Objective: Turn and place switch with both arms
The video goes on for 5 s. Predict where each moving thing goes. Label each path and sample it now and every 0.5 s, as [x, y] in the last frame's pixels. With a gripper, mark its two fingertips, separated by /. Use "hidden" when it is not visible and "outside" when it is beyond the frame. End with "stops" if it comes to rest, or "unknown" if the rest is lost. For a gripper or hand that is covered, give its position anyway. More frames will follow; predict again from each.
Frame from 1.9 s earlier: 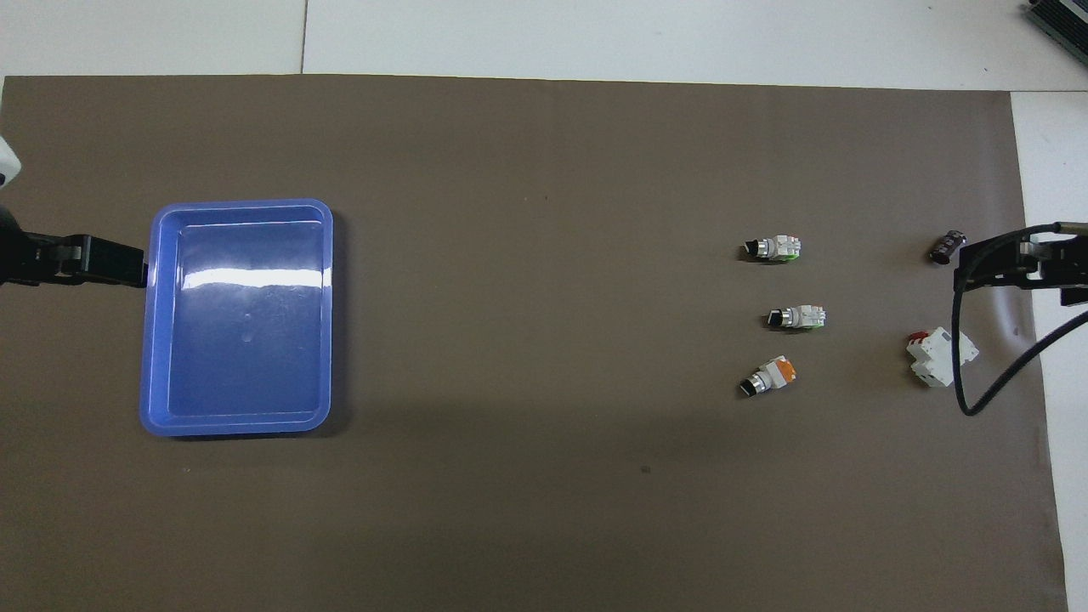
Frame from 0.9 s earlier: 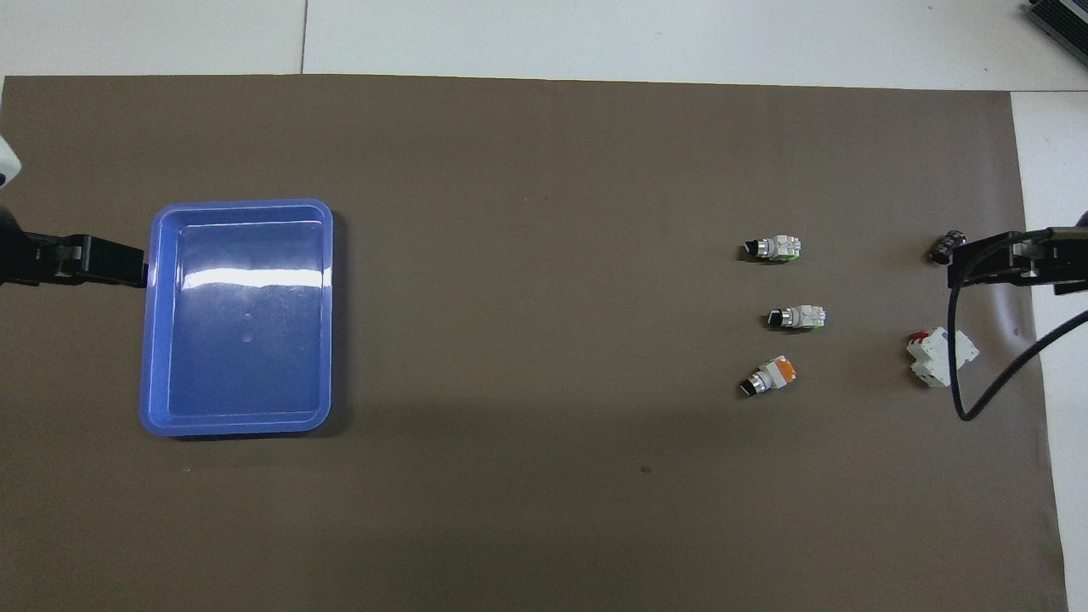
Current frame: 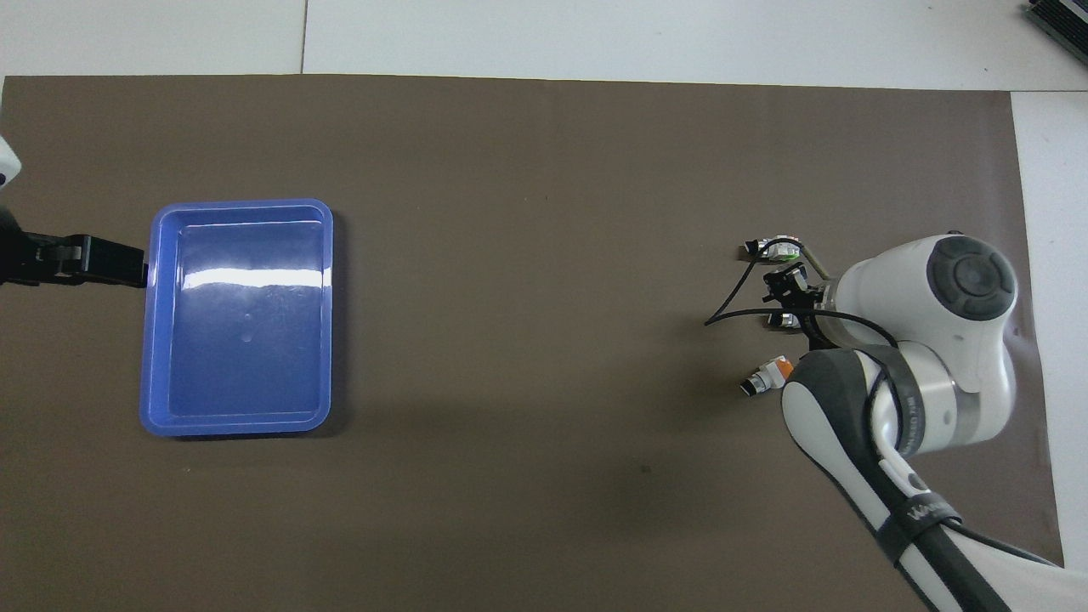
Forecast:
white and orange switch with black knob: [768, 376] [768, 376] [768, 376] [757, 371] [706, 347] [612, 316] [518, 301] [493, 299] [483, 300] stops
robot's left gripper: [136, 274]/[35, 273] [136, 274]/[35, 273] [137, 276]/[36, 275] [132, 280]/[31, 279] [129, 280]/[28, 280] [215, 297]/[139, 313] [355, 293]/[308, 340] [438, 285]/[407, 333] [461, 285]/[434, 324] [461, 293]/[439, 318] [458, 272]/[438, 296]
robot's right gripper: [811, 349]/[776, 294] [793, 383]/[763, 329] [797, 392]/[770, 340] [786, 378]/[775, 355] [724, 358]/[716, 331] [609, 329]/[608, 297] [512, 313]/[517, 279] [490, 314]/[496, 280] [480, 316]/[486, 282] stops

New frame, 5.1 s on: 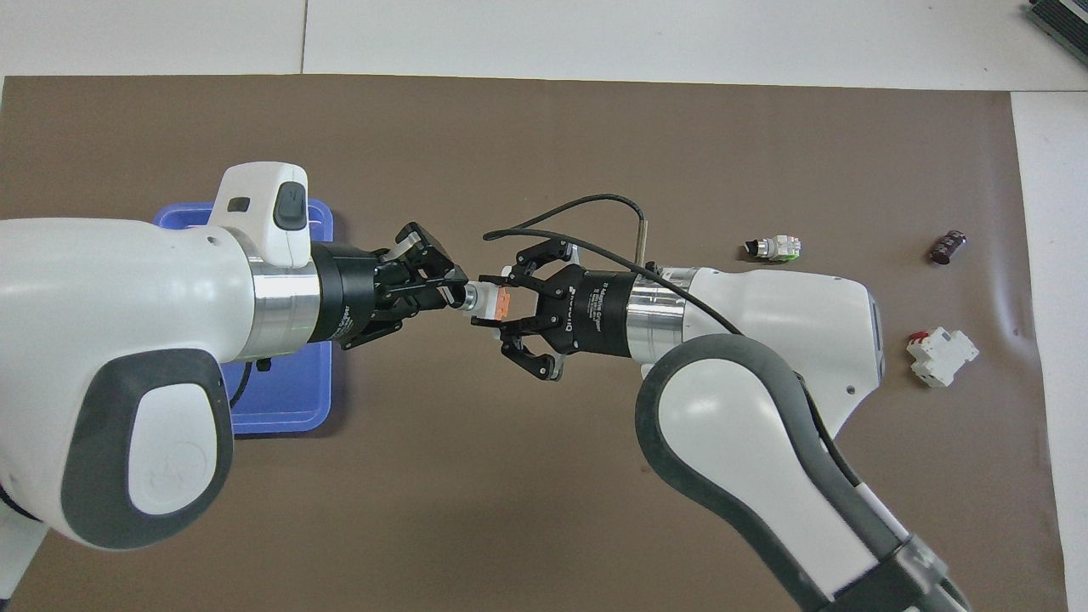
robot's left gripper: [458, 272]/[439, 294] [458, 277]/[443, 294] [456, 283]/[445, 295] [455, 285]/[445, 296] [455, 287]/[444, 298] [463, 296]/[455, 301] [463, 295]/[456, 300] [462, 292]/[454, 298] [456, 287]/[450, 296] [447, 286]/[445, 296] [437, 284]/[441, 293]

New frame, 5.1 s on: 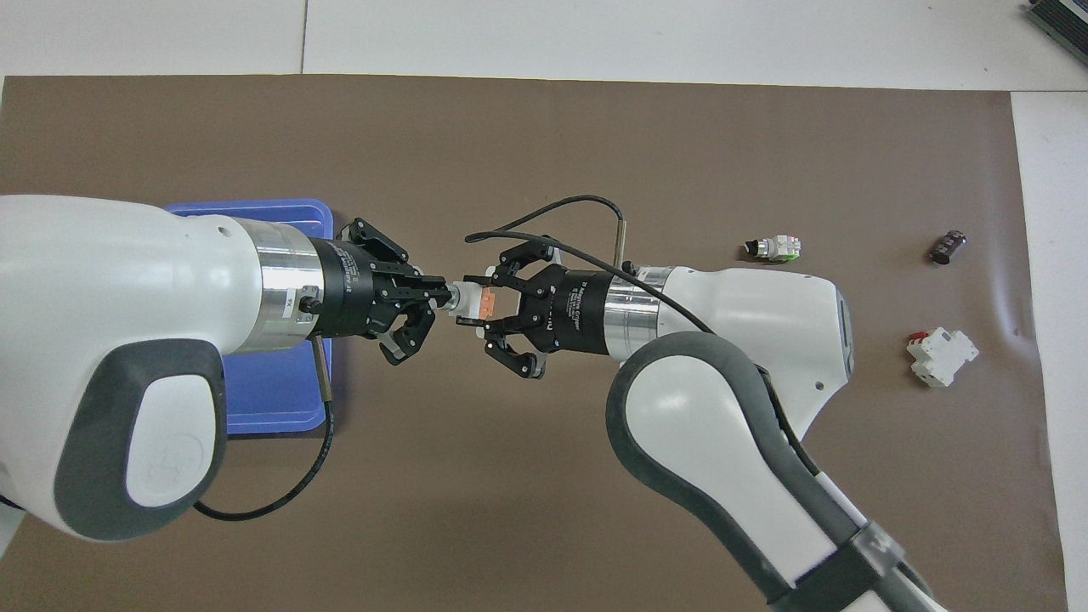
white and orange switch with black knob: [466, 301] [463, 301] [425, 287] [391, 281] [323, 295] [258, 324] [222, 338] [208, 356] [196, 364] stops
robot's left gripper: [435, 284]/[439, 293] [431, 284]/[436, 292] [400, 276]/[405, 283] [367, 269]/[371, 278] [300, 283]/[298, 293] [241, 315]/[234, 320] [205, 336]/[196, 337] [192, 357]/[184, 356] [179, 361]/[164, 358] [172, 330]/[108, 318] [234, 324]/[156, 319]
robot's right gripper: [466, 315]/[472, 281] [464, 316]/[469, 282] [470, 310]/[478, 271] [546, 312]/[549, 233] [688, 282]/[648, 222] [810, 270]/[751, 226] [932, 260]/[858, 226] [1060, 272]/[967, 246] [1048, 271]/[952, 248] [1051, 296]/[953, 274] [1079, 316]/[978, 294]

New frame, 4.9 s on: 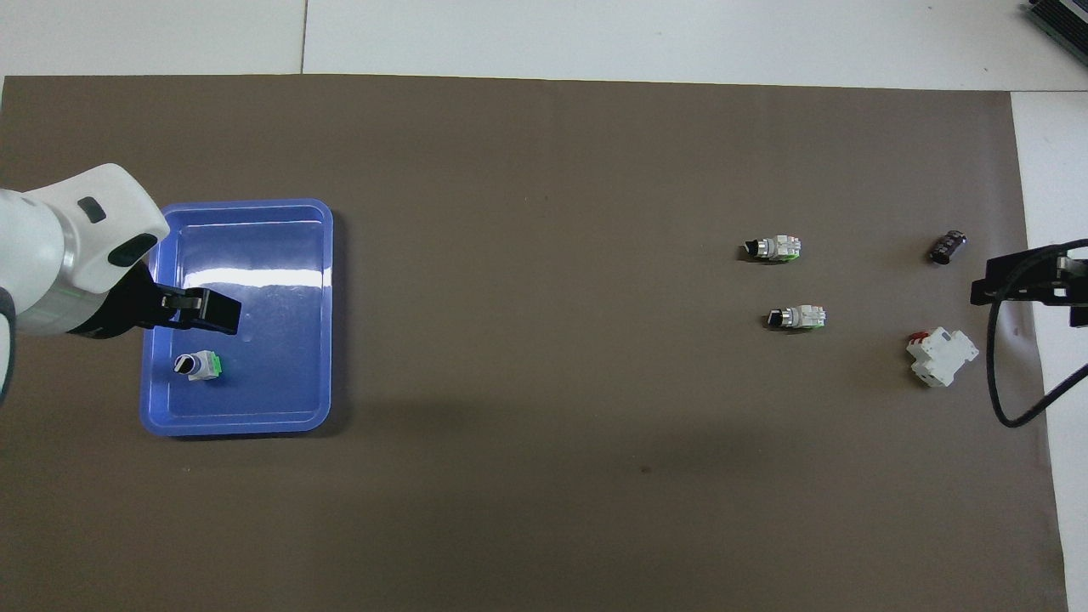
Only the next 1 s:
robot's left gripper: [227, 322]/[151, 317] [200, 320]/[111, 317] [208, 276]/[112, 283]

